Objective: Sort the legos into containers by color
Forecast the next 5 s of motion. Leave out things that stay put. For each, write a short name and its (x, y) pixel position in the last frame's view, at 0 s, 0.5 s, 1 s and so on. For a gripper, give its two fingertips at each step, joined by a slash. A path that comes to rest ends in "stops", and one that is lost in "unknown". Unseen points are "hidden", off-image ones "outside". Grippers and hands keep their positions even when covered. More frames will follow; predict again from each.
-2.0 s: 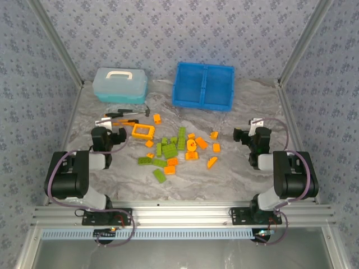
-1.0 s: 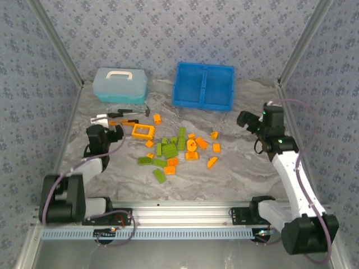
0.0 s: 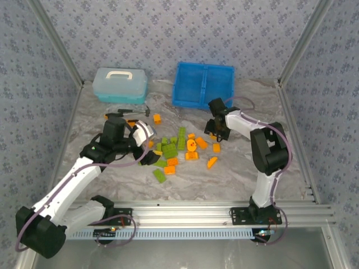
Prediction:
small orange lego brick: (214, 135) (214, 133) (214, 104) (215, 88) (218, 91) stops
square orange lego brick: (216, 148) (216, 148) (216, 148) (216, 148) (216, 148) (216, 138) (218, 109) (219, 79) (217, 82) (212, 96) (211, 98)
robot's left gripper: (151, 135)/(161, 153) (148, 136)/(158, 154) (148, 136)/(158, 154) (142, 131)/(157, 144) (141, 127)/(158, 137) (145, 129)/(161, 141) (145, 129)/(161, 141) (145, 129)/(161, 141) (144, 130)/(159, 142) (145, 130)/(161, 141) (176, 135)/(192, 139)
robot's right gripper: (209, 132)/(221, 136) (213, 131)/(218, 133) (213, 85)/(218, 87) (213, 86)/(221, 89) (216, 95)/(229, 97) (213, 147)/(230, 148) (216, 149)/(221, 149) (216, 94)/(222, 96) (216, 84)/(221, 86) (212, 83)/(222, 86) (215, 110)/(232, 112)

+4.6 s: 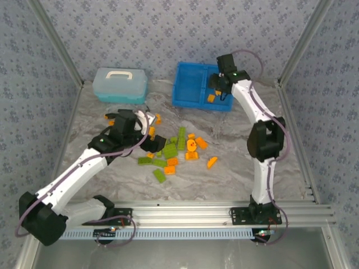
narrow orange lego brick: (191, 136) hidden hidden hidden hidden (219, 84) (222, 100) (224, 99) stops
robot's left gripper: (148, 131)/(164, 139) (181, 135)/(195, 141) (186, 131)/(195, 138) (190, 135)/(193, 138) (206, 101)/(209, 103) (211, 84)/(214, 86) (208, 82)/(221, 87) (174, 103)/(189, 105) (174, 135)/(188, 136) (177, 135)/(183, 136) (181, 111)/(186, 112)
robot's right gripper: (212, 84)/(223, 87) (219, 118)/(237, 121) (226, 126)/(246, 128) (227, 126)/(247, 129) (234, 123)/(255, 128) (239, 126)/(260, 133) (240, 128)/(262, 136) (230, 126)/(250, 133) (225, 127)/(245, 134) stops

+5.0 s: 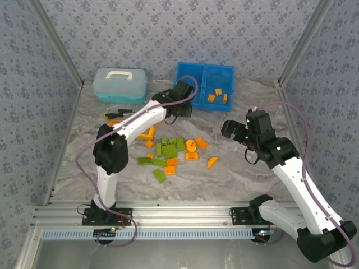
long green lego brick: (181, 144) (181, 144) (181, 144) (181, 144) hidden hidden hidden (183, 142) (183, 142) (184, 115) hidden
small green lego brick: (173, 141) (173, 141) (173, 141) (173, 141) hidden hidden hidden (170, 140) (168, 138) stops
robot's left gripper: (181, 109)/(187, 110) (183, 82)/(188, 82) (184, 87)/(193, 88) (168, 103)/(179, 102) (171, 147)/(181, 144) (176, 146)/(186, 144) (180, 142)/(187, 140) (179, 140)/(191, 137) (180, 141)/(186, 140) (179, 124)/(185, 124) (181, 78)/(187, 78)
robot's right gripper: (227, 127)/(247, 134) (232, 129)/(252, 137) (233, 132)/(253, 140) (230, 129)/(250, 138) (225, 129)/(245, 137) (227, 130)/(247, 138) stops

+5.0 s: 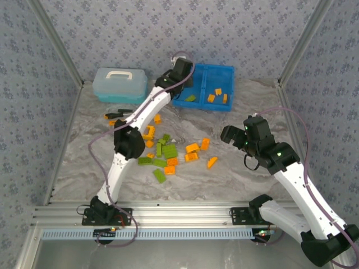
small green lego brick: (166, 137) (166, 137) (166, 137) hidden hidden hidden (191, 96) (193, 97) (197, 97) stops
robot's left gripper: (181, 78)/(187, 77) (183, 85)/(193, 84) (171, 87)/(182, 86) (160, 133)/(173, 137) (163, 138)/(171, 141) (170, 126)/(175, 127) (182, 88)/(188, 89) (181, 88)/(192, 89) (167, 98)/(179, 99) (139, 157)/(151, 156) (135, 164)/(154, 161)
robot's right gripper: (226, 133)/(246, 141) (226, 135)/(246, 143) (225, 134)/(245, 142) (220, 134)/(240, 142) (220, 135)/(240, 143) (221, 135)/(241, 143) (221, 136)/(241, 144) (221, 137)/(242, 145) (220, 136)/(240, 144) (215, 135)/(234, 142) (212, 136)/(232, 143)

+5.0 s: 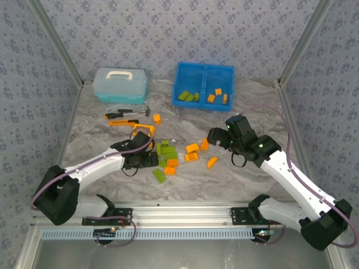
long orange lego brick: (205, 144) (205, 144) (205, 144) (205, 144) (205, 144) (205, 144) (205, 144) (205, 144) hidden hidden (217, 96)
robot's left gripper: (135, 163)/(153, 161) (139, 162)/(151, 161) (139, 161)/(151, 160) (146, 127)/(158, 126) (181, 84)/(191, 84) (181, 84)/(195, 85) (160, 81)/(177, 84) (143, 132)/(160, 139) (140, 134)/(159, 140) (139, 134)/(157, 140) (131, 138)/(150, 143)
robot's right gripper: (212, 136)/(232, 143) (211, 137)/(231, 143) (211, 137)/(231, 143) (210, 138)/(230, 144) (213, 138)/(233, 144) (214, 138)/(234, 145) (203, 142)/(222, 147) (196, 141)/(208, 145) (204, 142)/(209, 143) (215, 93)/(220, 94) (213, 86)/(223, 91)

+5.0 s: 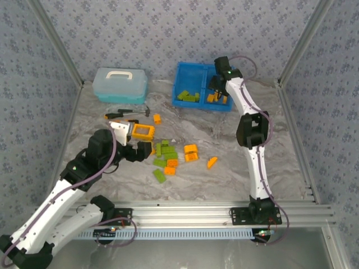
curved orange lego piece: (212, 163) (212, 163) (212, 163) hidden hidden hidden (215, 92) hidden (216, 91) stops
robot's left gripper: (131, 138)/(150, 143) (132, 140)/(152, 145) (136, 139)/(155, 145) (137, 138)/(156, 143) (140, 139)/(159, 144) (143, 141)/(161, 145) stops
robot's right gripper: (213, 87)/(223, 91) (210, 109)/(223, 112) (206, 160)/(227, 166) (207, 164)/(216, 167) (214, 146)/(218, 147) (216, 89)/(220, 90) (214, 86)/(223, 88) (198, 128)/(217, 126) (183, 150)/(202, 147) (186, 150)/(196, 148) (204, 117)/(216, 118)

